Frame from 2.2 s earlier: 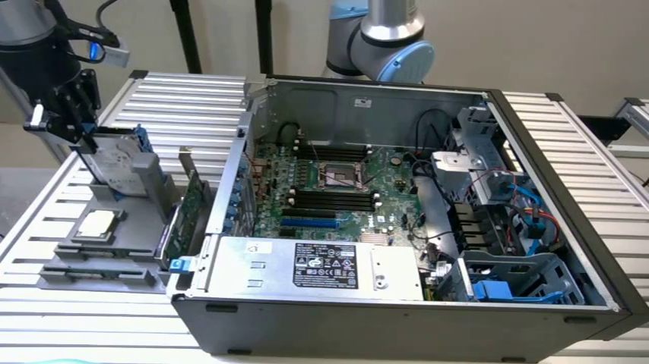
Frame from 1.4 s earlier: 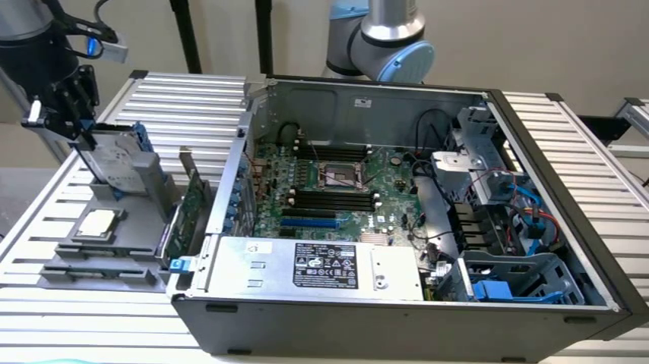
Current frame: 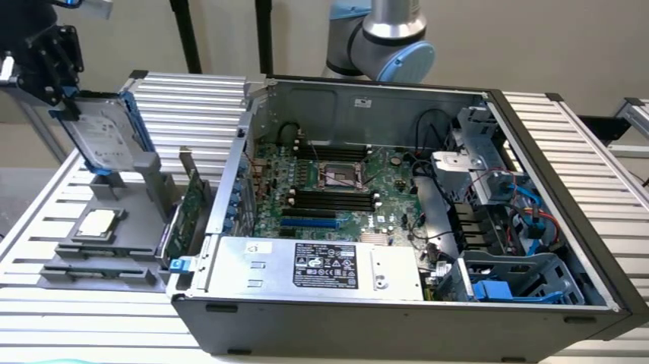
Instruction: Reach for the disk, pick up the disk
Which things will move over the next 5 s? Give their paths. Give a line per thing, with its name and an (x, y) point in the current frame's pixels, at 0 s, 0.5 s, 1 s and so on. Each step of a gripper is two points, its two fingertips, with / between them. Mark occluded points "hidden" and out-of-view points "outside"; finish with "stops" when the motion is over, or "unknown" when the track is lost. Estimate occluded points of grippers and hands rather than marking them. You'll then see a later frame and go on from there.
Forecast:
hard drive in blue caddy: (109, 134) (102, 121) (98, 107) (95, 92) (99, 76) (107, 62) (122, 50) (137, 37) (152, 25) (168, 15) (188, 14)
gripper: (82, 110)/(75, 120) (76, 96)/(69, 107) (71, 82)/(63, 92) (68, 66)/(60, 77) (72, 50)/(64, 60) (79, 32)/(71, 42) (88, 13)/(80, 23) outside/(92, 3) outside outside outside

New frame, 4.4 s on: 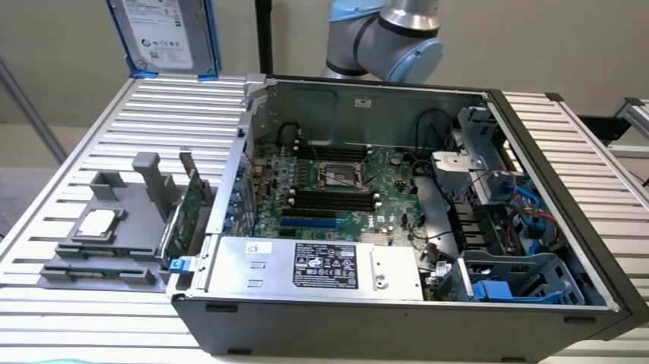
hard drive in blue caddy: (164, 15) (184, 15) (203, 14) (223, 13) (242, 13) (263, 14) (284, 14) (304, 16) (324, 17) (344, 19) (364, 21)

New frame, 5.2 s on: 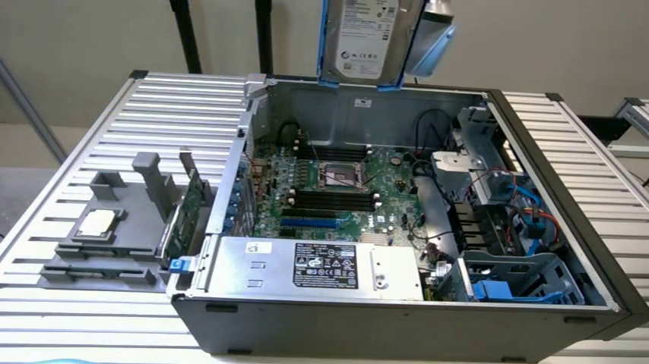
hard drive in blue caddy: (372, 22) (393, 25) (414, 28) (434, 32) (454, 36) (472, 41) (485, 47) (499, 53) (514, 61) (531, 71) (548, 82)
gripper: outside outside/(374, 1) outside/(396, 4) outside/(418, 7) outside/(441, 10) (453, 4)/(459, 15) (465, 10)/(471, 21) (476, 16)/(483, 28) (489, 23)/(497, 36) (507, 32)/(516, 46) (525, 41)/(535, 56)

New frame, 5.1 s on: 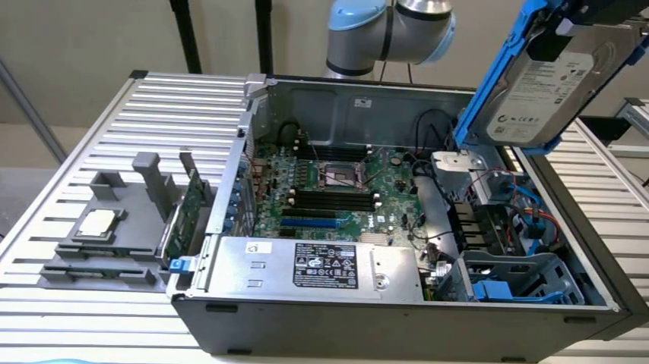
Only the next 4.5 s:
hard drive in blue caddy: (552, 84) (567, 93) (580, 103) (591, 115) (602, 128) (613, 144) (624, 162) (627, 166) (629, 170) (627, 172)
gripper: (528, 43)/(539, 58) (544, 52)/(556, 68) (558, 62)/(571, 79) (573, 73)/(588, 92) (589, 87)/(605, 107) (602, 102)/(620, 125) (611, 115)/(630, 139) (616, 121)/(634, 145) (615, 125)/(634, 148) (615, 127)/(632, 151)

